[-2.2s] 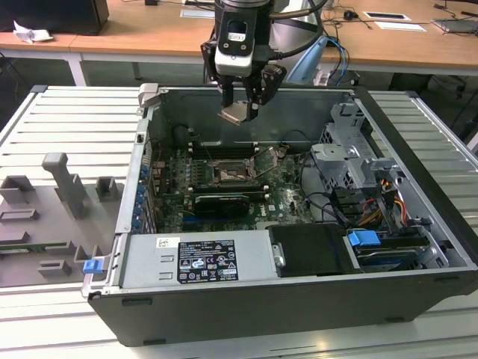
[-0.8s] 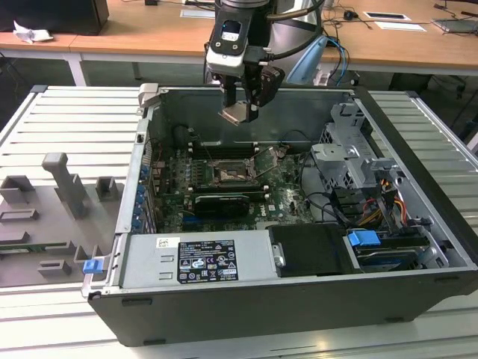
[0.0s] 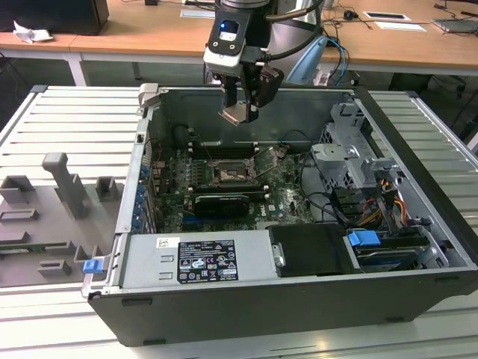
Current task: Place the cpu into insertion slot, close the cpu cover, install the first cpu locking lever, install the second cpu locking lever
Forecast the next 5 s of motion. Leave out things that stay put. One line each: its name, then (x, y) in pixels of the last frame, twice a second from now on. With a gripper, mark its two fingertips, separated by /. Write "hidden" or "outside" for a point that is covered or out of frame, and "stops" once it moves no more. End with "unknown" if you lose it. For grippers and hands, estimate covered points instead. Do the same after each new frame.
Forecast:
silver CPU chip: (235, 114) (235, 114) (235, 114) (236, 115) (236, 117) (236, 118) (236, 119) (236, 121) stops
gripper: (250, 124)/(232, 111) (250, 124)/(232, 111) (250, 124)/(233, 111) (250, 125)/(233, 112) (249, 127)/(234, 114) (249, 129)/(235, 115) (248, 130)/(236, 116) (248, 132)/(236, 117) stops

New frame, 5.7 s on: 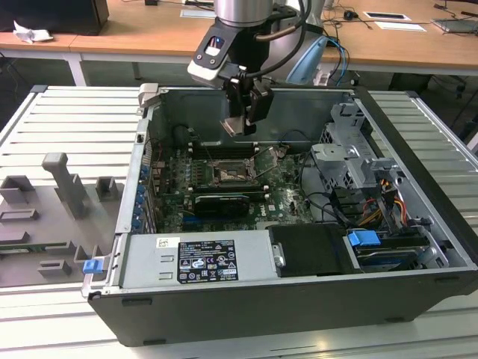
silver CPU chip: (236, 126) (236, 127) (236, 128) (236, 130) (236, 131) (236, 132) (236, 134) (236, 136) stops
gripper: (248, 137)/(236, 122) (247, 138)/(236, 124) (247, 140)/(236, 125) (247, 141)/(236, 126) (247, 142)/(237, 127) (247, 144)/(237, 129) (246, 146)/(237, 130) (246, 147)/(237, 132) (245, 148)/(238, 133) stops

